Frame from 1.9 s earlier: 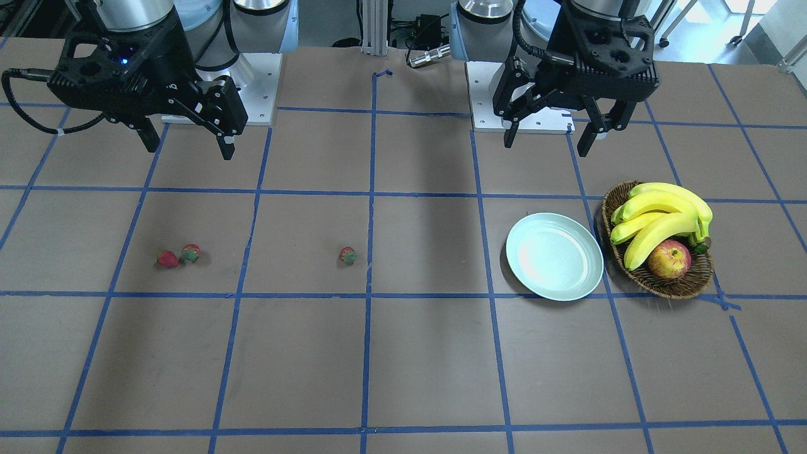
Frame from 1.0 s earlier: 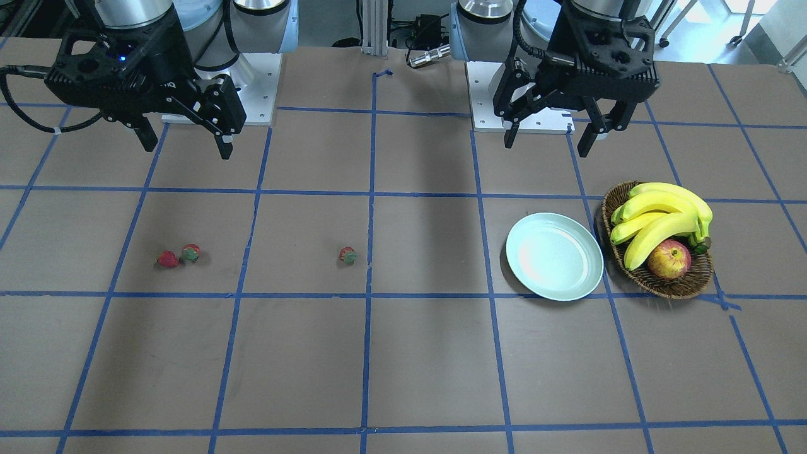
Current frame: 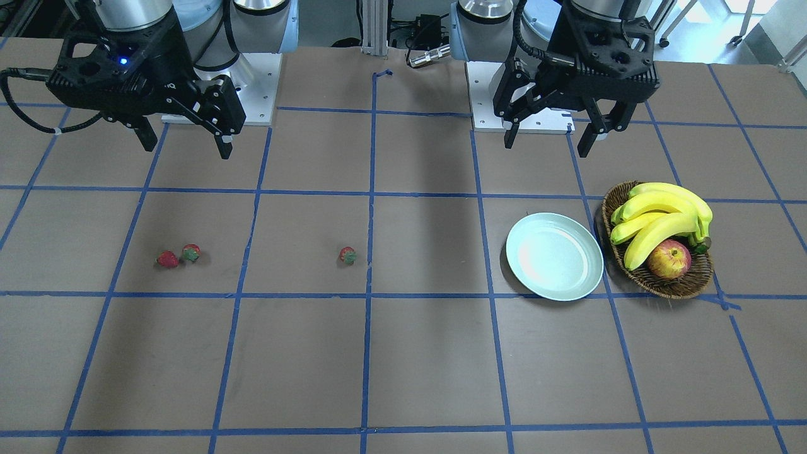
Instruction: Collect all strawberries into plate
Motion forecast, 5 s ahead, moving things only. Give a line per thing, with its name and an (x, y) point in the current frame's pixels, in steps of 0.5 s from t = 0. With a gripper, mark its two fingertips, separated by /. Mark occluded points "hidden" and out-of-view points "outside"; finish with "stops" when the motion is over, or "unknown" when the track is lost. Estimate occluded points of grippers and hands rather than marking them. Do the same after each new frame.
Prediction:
robot's right gripper: (225, 154)/(157, 147) (232, 165)/(165, 159) (309, 223)/(250, 224) (352, 245)/(306, 248) (364, 248)/(323, 251) (364, 251)/(332, 253) (356, 253)/(342, 254) (377, 256)/(362, 256) (410, 251)/(396, 250) (419, 251)/(405, 251) (421, 250)/(405, 250)

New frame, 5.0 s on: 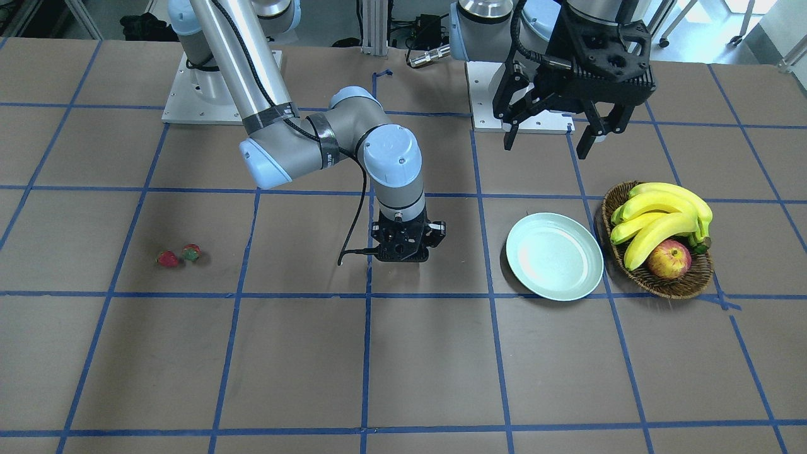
robot's left gripper: (574, 153)/(507, 146) (574, 153)/(507, 146) (577, 156)/(510, 149) (575, 167)/(509, 162) (539, 187)/(483, 187) (482, 214)/(438, 228) (452, 230)/(419, 258) (445, 234)/(414, 263) (440, 235)/(412, 264) (434, 238)/(410, 263) (429, 243)/(411, 259)
robot's right gripper: (421, 250)/(405, 250) (431, 248)/(388, 249) (351, 253)/(303, 252) (256, 251)/(207, 249) (227, 245)/(180, 243) (228, 246)/(186, 245) (224, 251)/(186, 250) (220, 252)/(181, 252) (213, 253)/(176, 253) (207, 253)/(181, 253) (200, 255)/(185, 255)

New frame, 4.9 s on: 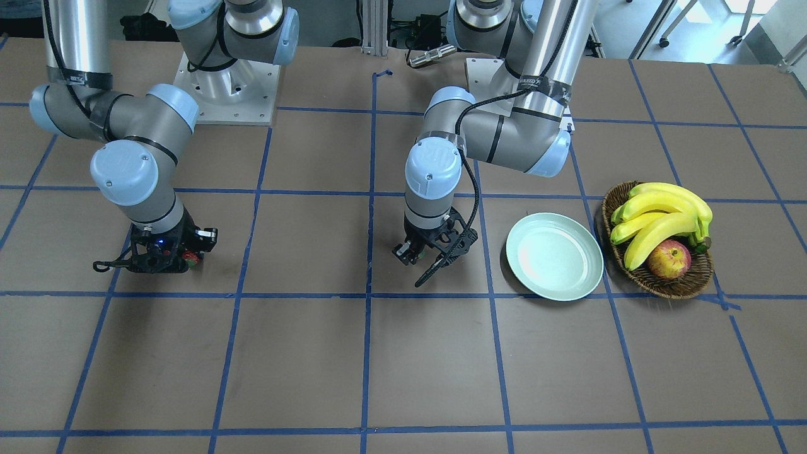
strawberry: (190, 257) (214, 260) (284, 256) (360, 252) (392, 254) (402, 259) (412, 264) (414, 265) (414, 265) (414, 265) hidden
robot's left gripper: (431, 241)/(409, 261) (426, 245)/(413, 256) (428, 246)/(417, 254) (475, 257)/(462, 262) (545, 266)/(530, 268) (573, 259)/(559, 259) (579, 254)/(553, 253) (568, 263)/(523, 258) (500, 269)/(454, 265) (452, 270)/(408, 266) (429, 266)/(392, 264)
robot's right gripper: (201, 254)/(186, 254) (220, 257)/(205, 257) (302, 252)/(287, 251) (373, 245)/(359, 244) (425, 253)/(411, 253) (430, 250)/(395, 249) (362, 259)/(314, 256) (237, 272)/(185, 270) (178, 262)/(134, 264) (188, 259)/(151, 260) (177, 258)/(160, 258)

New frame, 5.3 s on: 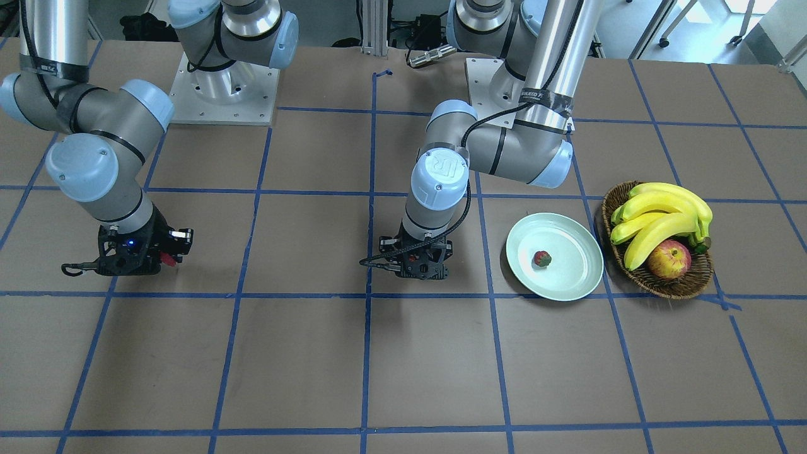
strawberry: (168, 259) (262, 258) (356, 258) (406, 258) (412, 260) (417, 261) (417, 261) (417, 261) (418, 262) (423, 264) (472, 264)
robot's left gripper: (420, 265)/(396, 264) (421, 264)/(405, 263) (492, 267)/(476, 265) (549, 267)/(533, 263) (562, 264)/(547, 260) (579, 263)/(542, 255) (513, 259)/(468, 259) (453, 254)/(411, 259) (436, 254)/(400, 261) (427, 256)/(406, 260) (431, 259)/(416, 261)
robot's right gripper: (183, 259)/(166, 259) (280, 259)/(264, 259) (381, 256)/(366, 256) (423, 257)/(405, 257) (423, 253)/(380, 252) (348, 258)/(294, 252) (222, 225)/(156, 219) (203, 180)/(136, 176) (199, 171)/(131, 167) (195, 169)/(125, 165) (193, 166)/(122, 162)

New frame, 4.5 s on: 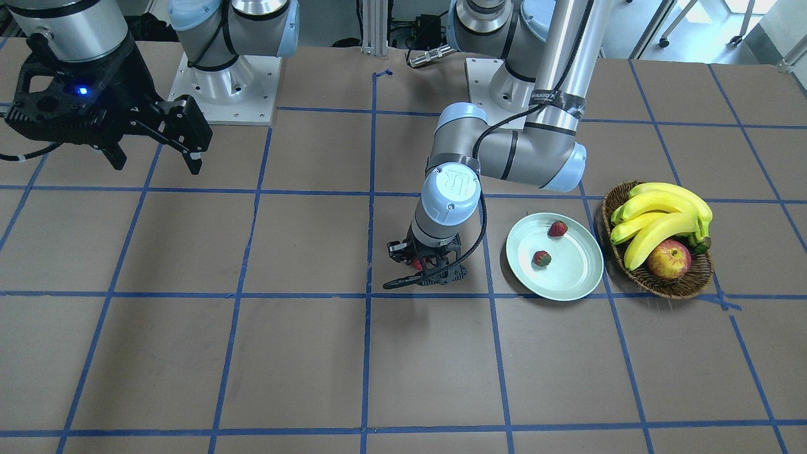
strawberry: (419, 264) (467, 264) (516, 264) (541, 264) hidden hidden hidden (574, 240) stops
robot's left gripper: (428, 256)/(405, 260) (429, 259)/(414, 261) (490, 261)/(475, 263) (571, 258)/(555, 259) (580, 256)/(565, 255) (578, 253)/(558, 252) (592, 252)/(546, 249) (564, 208)/(504, 205) (568, 152)/(500, 150) (607, 144)/(539, 147) (615, 139)/(546, 143)

